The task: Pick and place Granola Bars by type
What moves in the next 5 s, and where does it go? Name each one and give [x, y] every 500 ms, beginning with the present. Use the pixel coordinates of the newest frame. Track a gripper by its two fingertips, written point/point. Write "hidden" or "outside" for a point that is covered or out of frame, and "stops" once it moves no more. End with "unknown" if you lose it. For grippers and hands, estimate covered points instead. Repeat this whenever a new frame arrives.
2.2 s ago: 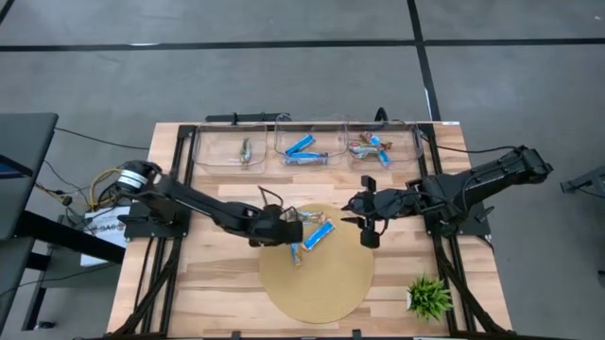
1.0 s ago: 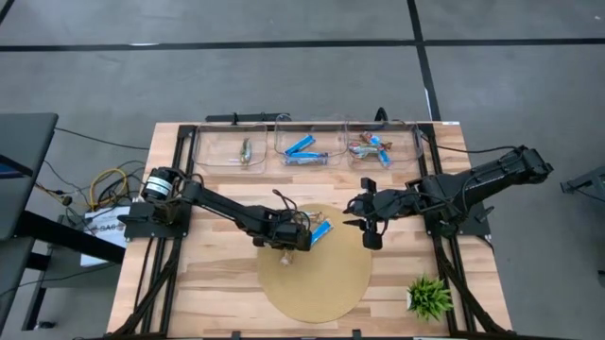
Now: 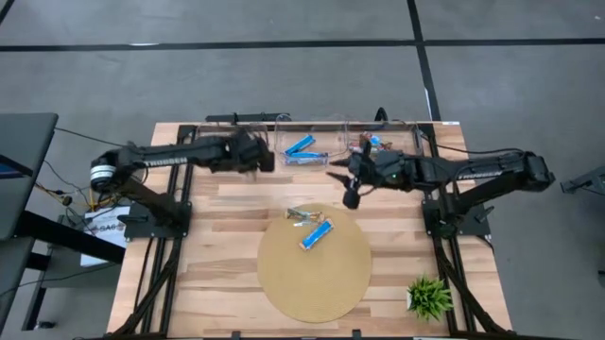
granola bar in clear and teal wrapper: [250, 164] [233, 144] [229, 149] [229, 149] [229, 148] [230, 148] [230, 148] [230, 148] hidden hidden [227, 149]
granola bar in clear and teal wrapper: [304, 215] [304, 215] [304, 215] [304, 215] [304, 215] [304, 215] [303, 215] hidden hidden hidden [239, 156]
robot's left gripper: [254, 163]/[255, 163] [233, 140]/[236, 140] [245, 147]/[252, 149] [291, 190]/[294, 195] [305, 215]/[307, 224] [301, 210]/[301, 219] [298, 211]/[298, 220] [300, 214]/[300, 215] [290, 172]/[291, 173] [239, 147]/[240, 147] [236, 146]/[241, 149]
robot's right gripper: [327, 174]/[329, 166] [330, 154]/[334, 147] [329, 157]/[333, 150] [327, 185]/[329, 177] [336, 214]/[336, 206] [352, 216]/[353, 209] [352, 215]/[353, 208] [348, 215]/[349, 207] [332, 200]/[333, 192] [330, 180]/[331, 173] [331, 172]/[333, 165]

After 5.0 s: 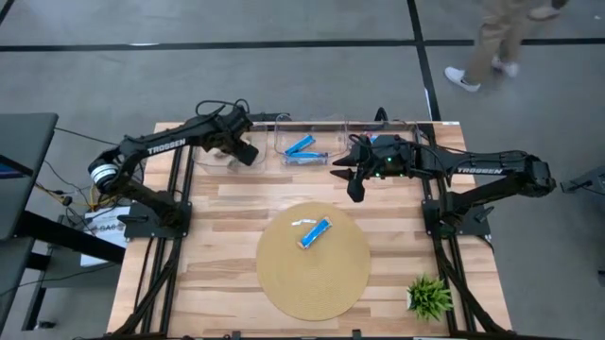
granola bar in blue wrapper: [315, 233] [315, 233] [315, 233] [315, 233] [315, 233] [314, 233] [314, 232] hidden [261, 147] [253, 149] [242, 151]
robot's left gripper: [236, 146]/[241, 149] [273, 164]/[276, 167] [290, 213]/[294, 217] [308, 231]/[314, 237] [312, 232]/[317, 239] [308, 236]/[313, 243] [311, 238]/[312, 239] [293, 185]/[294, 185] [249, 138]/[250, 139] [234, 148]/[237, 150] [230, 144]/[237, 151]
robot's right gripper: [331, 172]/[333, 165] [331, 175]/[332, 168] [337, 197]/[338, 189] [352, 216]/[351, 208] [355, 219]/[354, 211] [355, 219]/[355, 211] [355, 219]/[355, 211] [343, 211]/[342, 202] [338, 184]/[338, 176] [338, 177]/[340, 169] [338, 175]/[340, 167]

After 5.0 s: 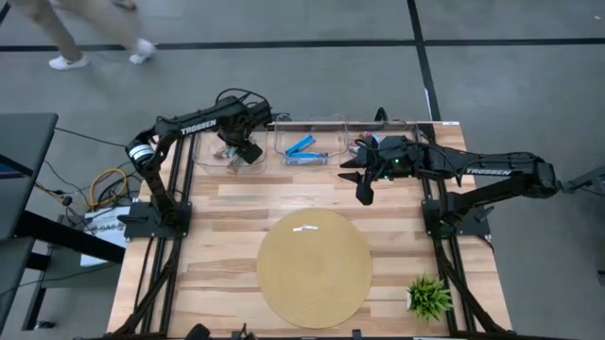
robot's left gripper: [230, 144]/[237, 151] [231, 137]/[239, 144] [242, 126]/[249, 133] [239, 132]/[244, 140] [236, 136]/[240, 144] [235, 138]/[239, 146] [236, 139]/[240, 148] [235, 139]/[240, 147] [242, 162]/[243, 171] [235, 204]/[233, 214] [228, 195]/[224, 208]
robot's right gripper: [338, 175]/[340, 167] [338, 175]/[340, 167] [341, 182]/[342, 174] [357, 191]/[356, 183] [366, 200]/[363, 192] [386, 201]/[383, 193] [386, 206]/[383, 198] [379, 213]/[376, 206] stops

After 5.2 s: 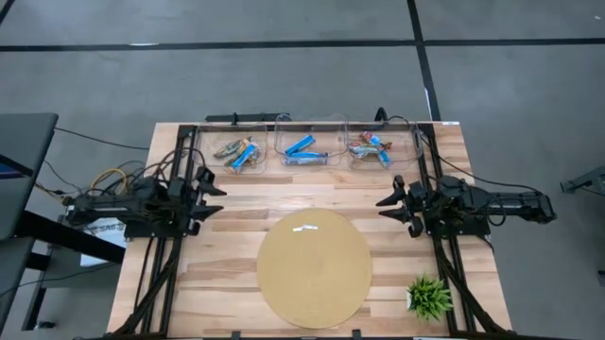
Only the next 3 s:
robot's left gripper: [226, 194]/[223, 207] [236, 202]/[233, 213] stops

